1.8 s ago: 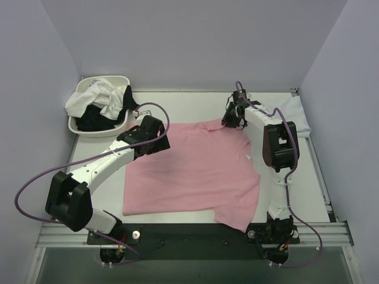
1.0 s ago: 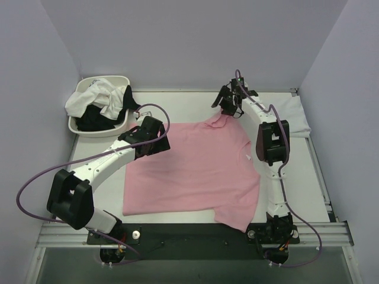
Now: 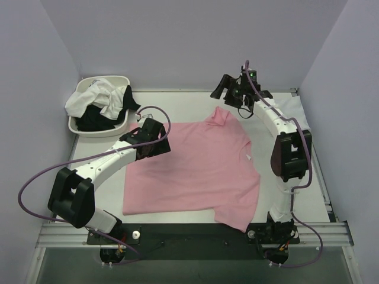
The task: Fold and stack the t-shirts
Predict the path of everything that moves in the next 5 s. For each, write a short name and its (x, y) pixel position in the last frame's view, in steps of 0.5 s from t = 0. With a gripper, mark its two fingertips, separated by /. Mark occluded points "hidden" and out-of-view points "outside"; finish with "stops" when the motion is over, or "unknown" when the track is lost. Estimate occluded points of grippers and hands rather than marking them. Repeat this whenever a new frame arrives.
robot's right gripper: (211, 96)/(225, 102) (209, 119)/(223, 125) (209, 128)/(223, 134) (210, 119)/(224, 125) (212, 121)/(226, 128) (210, 112)/(224, 119) (213, 115)/(227, 121) (213, 116)/(227, 122) (211, 119)/(225, 125) (210, 119)/(224, 125) (204, 111)/(217, 118)

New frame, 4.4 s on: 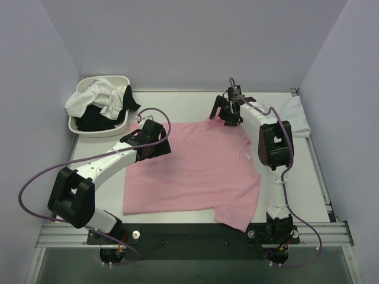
robot's right gripper: (210, 118)/(224, 125) (205, 112)/(218, 119) (196, 100)/(208, 109) (194, 86)/(202, 98) (206, 85)/(216, 91) (199, 109)/(207, 114) (195, 106)/(198, 108) (185, 111)/(188, 113) (203, 92)/(212, 97) (208, 112)/(218, 117) (207, 112)/(217, 117)

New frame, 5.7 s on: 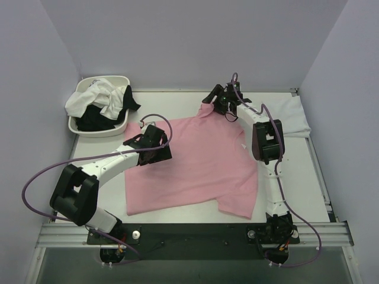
pink t-shirt: (191, 162) (191, 162) (191, 162) (191, 162) (191, 162) (191, 162) (192, 161) (194, 158) (196, 154) (196, 148) (197, 143)
robot's left gripper: (150, 161)/(168, 157) (150, 161)/(168, 157) (150, 162)/(168, 157) (150, 162)/(168, 158) (149, 163)/(168, 158) (137, 160)/(155, 154) (134, 162)/(151, 158) (140, 155)/(157, 149) (142, 151)/(159, 147) (146, 143)/(163, 139) (147, 136)/(163, 132)
robot's right gripper: (203, 102)/(211, 109) (198, 88)/(206, 96) (211, 100)/(220, 108) (220, 97)/(232, 104) (222, 135)/(238, 139) (210, 147)/(227, 148) (208, 149)/(225, 149) (211, 146)/(228, 145) (219, 140)/(236, 141) (218, 134)/(235, 135) (223, 128)/(241, 130)

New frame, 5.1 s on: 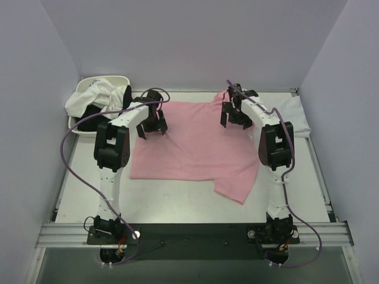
robot's left gripper: (146, 138)/(162, 134) (129, 156)/(146, 147) (135, 186)/(148, 174) (128, 184)/(138, 171) (129, 176)/(135, 168) (133, 171)/(133, 171) (133, 177)/(133, 177) stops
robot's right gripper: (225, 127)/(243, 128) (227, 144)/(249, 147) (229, 165)/(250, 166) (226, 170)/(247, 171) (227, 170)/(248, 171) (228, 172)/(249, 173) (234, 187)/(253, 191) (241, 197)/(254, 204) (243, 200)/(254, 207) (241, 197)/(248, 201) (243, 199)/(244, 200)

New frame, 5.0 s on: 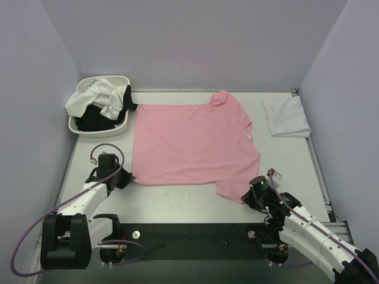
robot's left gripper: (133, 177)/(133, 177) (129, 176)/(129, 176) (126, 170)/(126, 170) (122, 163)/(122, 163) (124, 163)/(124, 163) (127, 162)/(127, 162) (133, 163)/(133, 163) (131, 162)/(131, 162) (130, 161)/(130, 161) (130, 161)/(130, 161) (124, 166)/(133, 156)
robot's right gripper: (243, 199)/(244, 200) (249, 193)/(250, 193) (261, 172)/(262, 173) (261, 169)/(262, 170) (255, 165)/(257, 165) (251, 160)/(253, 161) (248, 159)/(249, 160) (244, 148)/(246, 149) (237, 145)/(238, 146) (233, 143)/(234, 143) (225, 140)/(243, 147)

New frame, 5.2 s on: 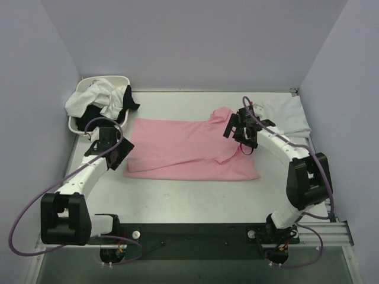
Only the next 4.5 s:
robot's left gripper: (120, 162)/(131, 148) (136, 162)/(150, 151) (141, 162)/(154, 152) (145, 166)/(158, 156) (148, 166)/(161, 157) (147, 169)/(160, 159) (148, 165)/(161, 156) stops
robot's right gripper: (227, 136)/(246, 144) (188, 158)/(209, 157) (174, 174)/(194, 172) (175, 177)/(195, 175) stops

